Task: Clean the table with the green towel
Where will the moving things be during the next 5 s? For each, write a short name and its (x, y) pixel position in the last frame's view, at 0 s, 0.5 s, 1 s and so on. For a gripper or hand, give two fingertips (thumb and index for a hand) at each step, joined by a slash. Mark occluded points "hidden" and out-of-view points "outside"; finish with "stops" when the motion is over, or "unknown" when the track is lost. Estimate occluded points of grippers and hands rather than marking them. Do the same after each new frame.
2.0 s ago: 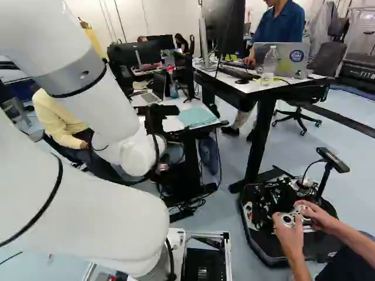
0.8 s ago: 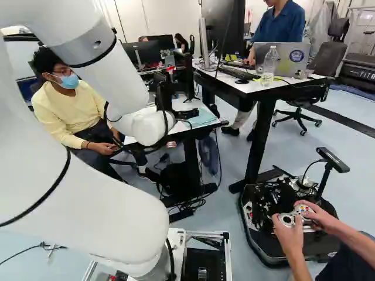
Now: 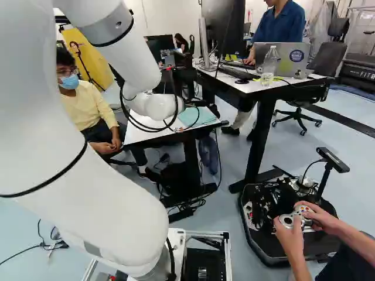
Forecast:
human hand on the left: (296, 216)/(277, 218) (295, 216)/(275, 219) (295, 216)/(275, 218) (297, 217)/(276, 218) (298, 218)/(276, 218) (299, 219)/(277, 218) (300, 220)/(277, 218) (302, 221)/(278, 218) (299, 221)/(278, 217) (295, 221)/(278, 217) (291, 222)/(278, 217)
robot's right gripper: (180, 103)/(204, 104) (182, 101)/(204, 102) (184, 103)/(205, 103) (185, 104)/(206, 105) (186, 106)/(206, 106) (187, 107)/(206, 107) (187, 107)/(206, 108) (187, 110)/(206, 111) (186, 112)/(206, 113) (186, 114)/(206, 114) (187, 116)/(205, 115)

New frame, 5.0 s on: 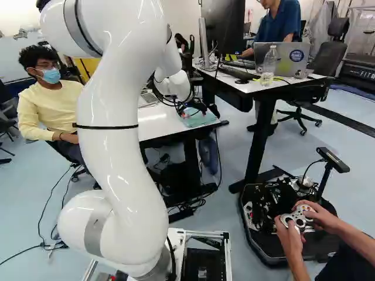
green towel: (196, 117) (196, 117) (196, 117) (196, 116) (196, 116) (195, 116) (195, 115) (195, 115) (195, 114) (193, 112) (189, 109)
human hand on the left: (291, 222)/(278, 217) (291, 222)/(278, 217) (291, 222)/(278, 217) (291, 222)/(278, 217) (291, 221)/(278, 217) (293, 219)/(277, 217) stops
robot's right gripper: (187, 116)/(205, 115) (188, 116)/(204, 116) (190, 116)/(202, 116) (192, 116)/(200, 116) (195, 114)/(198, 115) (195, 113)/(198, 113) (195, 113)/(198, 113) (195, 110)/(198, 111) (194, 109)/(197, 109) (192, 106)/(196, 107) (190, 103)/(194, 104)

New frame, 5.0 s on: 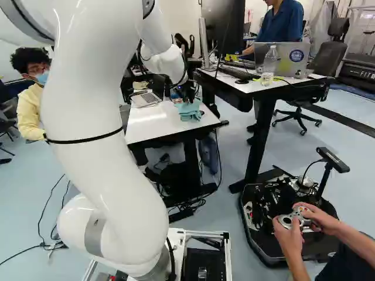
green towel: (189, 109) (185, 105) (178, 101) (172, 100) (165, 101) (159, 104) (152, 106) (147, 106) (143, 106) (139, 107) (138, 109)
robot's right gripper: (190, 103)/(194, 104) (186, 98)/(190, 98) (180, 93)/(184, 94) (173, 92)/(177, 92) (167, 94)/(171, 94) (160, 96)/(164, 96) (155, 99)/(159, 99) (150, 99)/(154, 99) (144, 99)/(148, 99) (140, 99)/(144, 99) (140, 101)/(144, 101)

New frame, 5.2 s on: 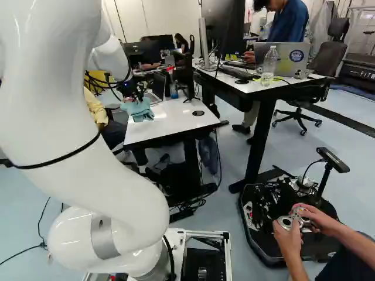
green towel: (138, 109) (138, 112) (139, 115) (139, 120) (140, 124) (140, 125) (140, 125) (140, 126) (140, 127) (138, 128) (136, 126)
robot's right gripper: (140, 102)/(144, 102) (140, 104)/(144, 104) (139, 107)/(143, 107) (140, 113)/(144, 113) (142, 118)/(145, 118) (142, 119)/(146, 119) (142, 120)/(146, 120) (142, 123)/(146, 122) (142, 126)/(146, 125) (141, 126)/(144, 125) (136, 124)/(140, 124)

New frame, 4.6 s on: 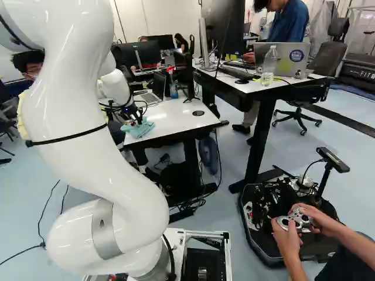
green towel: (138, 128) (135, 126) (140, 125) (145, 125) (148, 125) (146, 129) (143, 127) (139, 125) (139, 124) (145, 123) (149, 124)
human hand on the left: (291, 221)/(274, 220) (291, 218)/(274, 220) (294, 219)/(274, 219) (297, 220)/(274, 218) (299, 221)/(275, 218) (296, 220)/(275, 217) (295, 219)/(275, 217) (293, 217)/(274, 218) (294, 217)/(274, 218) (298, 219)/(275, 218) (301, 221)/(275, 218)
robot's right gripper: (139, 126)/(143, 125) (137, 124)/(140, 123) (141, 120)/(144, 119) (148, 119)/(152, 119) (150, 122)/(153, 122) (146, 127)/(150, 126) (138, 127)/(142, 127) (136, 124)/(140, 123) (140, 120)/(143, 119) (147, 118)/(151, 117) (151, 120)/(155, 120)

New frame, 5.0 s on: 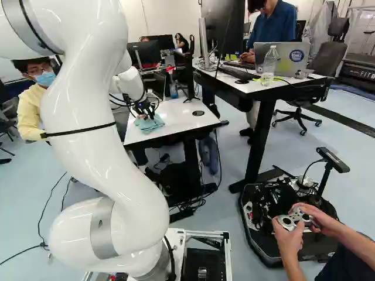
green towel: (149, 124) (148, 127) (141, 130) (138, 129) (136, 128) (134, 124) (133, 120) (132, 116) (131, 112) (131, 109) (131, 107)
human hand on the left: (301, 221)/(275, 218) (299, 221)/(275, 218) (294, 221)/(274, 219) (296, 220)/(275, 219) stops
robot's right gripper: (151, 120)/(155, 120) (149, 124)/(152, 124) (141, 128)/(145, 127) (137, 126)/(141, 126) (136, 123)/(139, 123) (134, 117)/(138, 117) (134, 112)/(138, 111) (133, 108)/(137, 107) (133, 105)/(137, 104) (133, 102)/(137, 101) (132, 99)/(137, 99)

